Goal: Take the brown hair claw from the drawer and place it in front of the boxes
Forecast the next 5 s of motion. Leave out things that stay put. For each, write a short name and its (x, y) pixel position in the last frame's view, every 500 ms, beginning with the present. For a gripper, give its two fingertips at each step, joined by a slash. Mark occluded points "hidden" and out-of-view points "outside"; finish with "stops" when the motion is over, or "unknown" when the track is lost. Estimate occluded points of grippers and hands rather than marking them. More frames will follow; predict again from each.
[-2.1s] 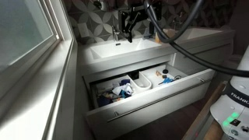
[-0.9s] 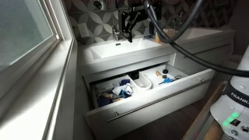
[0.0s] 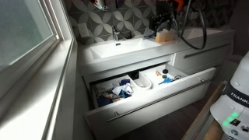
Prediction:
gripper: (167, 30)/(155, 36) (170, 41)/(158, 47) (171, 42)/(158, 48) (173, 53)/(161, 59) (171, 58)/(160, 65) (167, 63)/(158, 70) (165, 63)/(156, 69) (164, 66)/(154, 72) (163, 68)/(154, 73) (163, 69)/(154, 74) (161, 70)/(153, 74)

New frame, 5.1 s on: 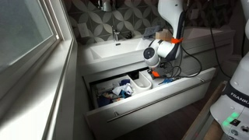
brown hair claw: hidden hidden hidden hidden hidden hidden hidden hidden (160, 50) (159, 40) (161, 35)
gripper: (161, 70)/(154, 74) (161, 71)/(155, 73) (160, 71)/(155, 73) (159, 71)/(154, 72) (157, 70)/(156, 71) (157, 71)/(157, 71) (161, 72)/(160, 72) (160, 62)/(159, 62) (156, 42)/(156, 42) (156, 37)/(156, 37) (158, 33)/(157, 33)

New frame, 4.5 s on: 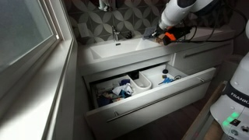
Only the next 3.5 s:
gripper: (156, 37)/(156, 37) (157, 33)/(157, 34) (163, 30)/(162, 30) (164, 32)/(164, 33) (163, 34)/(162, 35) (164, 36)/(162, 37) (167, 36)/(160, 39) (170, 32)/(159, 36)

